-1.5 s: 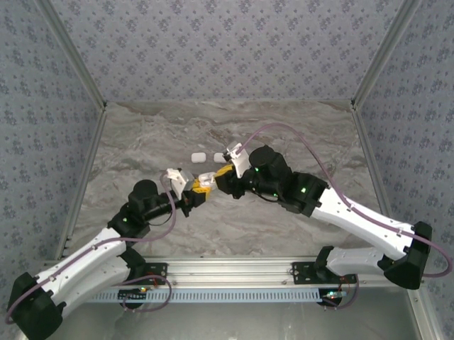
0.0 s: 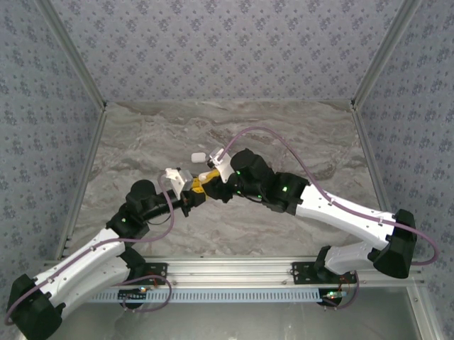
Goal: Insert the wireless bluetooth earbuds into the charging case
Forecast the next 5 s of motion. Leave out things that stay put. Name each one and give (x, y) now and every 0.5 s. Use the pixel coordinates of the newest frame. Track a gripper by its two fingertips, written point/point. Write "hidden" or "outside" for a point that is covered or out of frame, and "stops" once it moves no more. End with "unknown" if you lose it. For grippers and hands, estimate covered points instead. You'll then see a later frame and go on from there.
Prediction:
robot's left gripper: (208, 183)/(210, 187) (208, 182)/(211, 186) (212, 181)/(213, 185) (212, 182)/(213, 186) (210, 182)/(212, 185) (198, 176)/(201, 177) (203, 178)/(206, 177) (202, 179)/(206, 178) (196, 179)/(205, 177) (180, 164)/(194, 162) (145, 162)/(166, 163)
robot's right gripper: (203, 184)/(208, 178) (218, 175)/(235, 159) (209, 184)/(221, 172) (206, 188)/(215, 173) (219, 182)/(236, 167) (279, 178)/(301, 181) (283, 187)/(305, 191) (286, 193)/(308, 196) (295, 197)/(319, 202) (296, 188)/(322, 192) (315, 178)/(341, 185)

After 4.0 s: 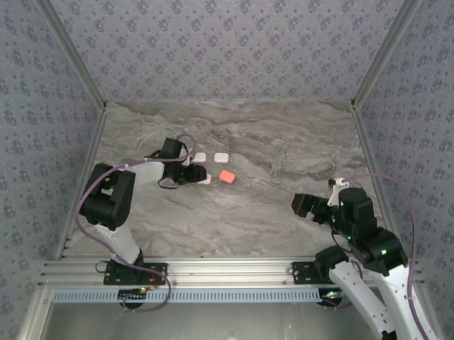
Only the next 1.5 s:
robot's left gripper: (196, 179)/(205, 177) (179, 163)/(194, 162) (144, 163)/(165, 163) (138, 169)/(159, 170)
robot's right gripper: (295, 197)/(319, 202) (295, 188)/(322, 191) (316, 178)/(341, 185) (306, 168)/(331, 171)

